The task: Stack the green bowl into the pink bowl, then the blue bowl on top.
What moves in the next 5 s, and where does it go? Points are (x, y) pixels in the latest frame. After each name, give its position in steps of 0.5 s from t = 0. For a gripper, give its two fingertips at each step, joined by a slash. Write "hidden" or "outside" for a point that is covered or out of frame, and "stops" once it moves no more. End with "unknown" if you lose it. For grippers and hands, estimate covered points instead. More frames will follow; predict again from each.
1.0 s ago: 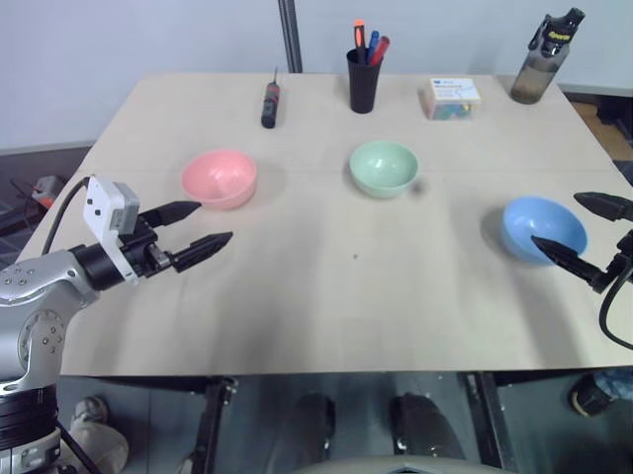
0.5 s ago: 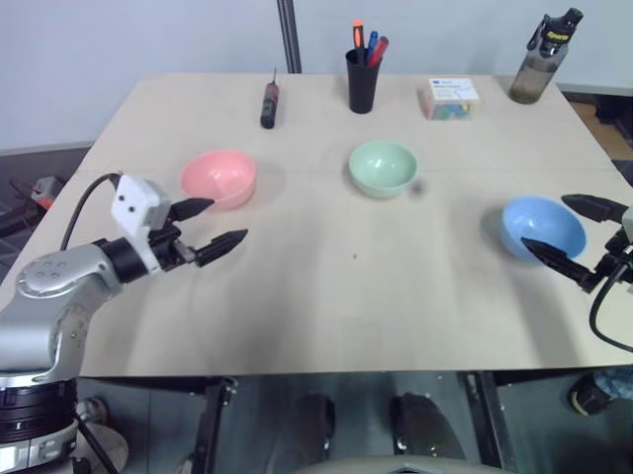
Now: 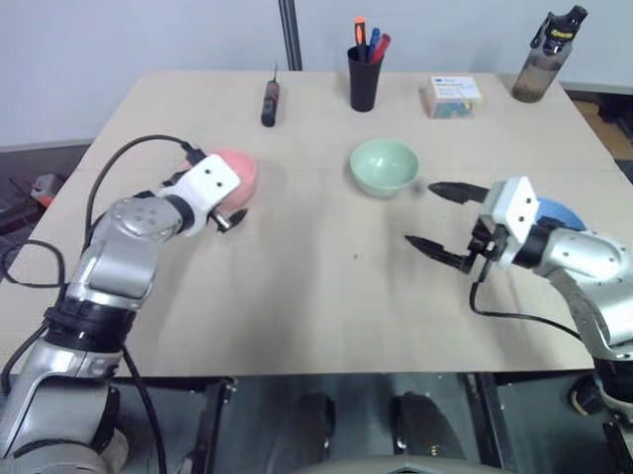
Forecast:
pink bowl: (220, 180) (258, 191) (306, 205) (301, 207) (303, 207) (308, 202) (337, 227) (350, 248) stops
green bowl: (383, 169) (383, 169) (383, 169) (383, 169) (383, 169) (383, 169) (383, 169) (381, 169) (372, 168) (378, 167) (373, 197)
left gripper: (203, 179)/(247, 210) (257, 199)/(282, 221) (321, 224)/(324, 234) (350, 236)/(351, 245) (298, 226)/(303, 240) (300, 217)/(301, 234) (328, 243)/(329, 268) (339, 240)/(329, 286) (287, 199)/(308, 238) (273, 196)/(303, 234) (271, 201)/(296, 243)
right gripper: (427, 187)/(404, 236) (425, 191)/(402, 239) (434, 196)/(409, 243) (446, 194)/(416, 241) (444, 187)/(415, 234) (444, 192)/(415, 239) (450, 192)/(420, 239) (438, 189)/(412, 234) (393, 164)/(383, 209) (383, 187)/(376, 196) (374, 199)/(370, 222)

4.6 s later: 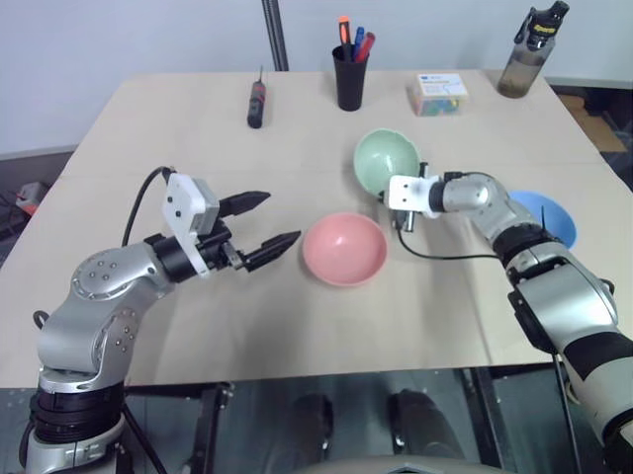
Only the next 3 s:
green bowl: (387, 164) (369, 205) (352, 246) stops
blue bowl: (534, 224) (540, 225) (545, 226) (547, 221) (549, 215) (459, 217) (357, 243)
left gripper: (271, 195)/(302, 232) (271, 203)/(294, 245) (271, 211)/(287, 259) (295, 202)/(307, 250) (318, 192)/(329, 243) (302, 192)/(318, 241) (281, 201)/(300, 247)
right gripper: (387, 188)/(379, 196) (371, 202)/(367, 229) (355, 217)/(356, 263) (431, 206)/(422, 241) (504, 214)/(489, 230) (438, 215)/(427, 237) (350, 223)/(342, 263)

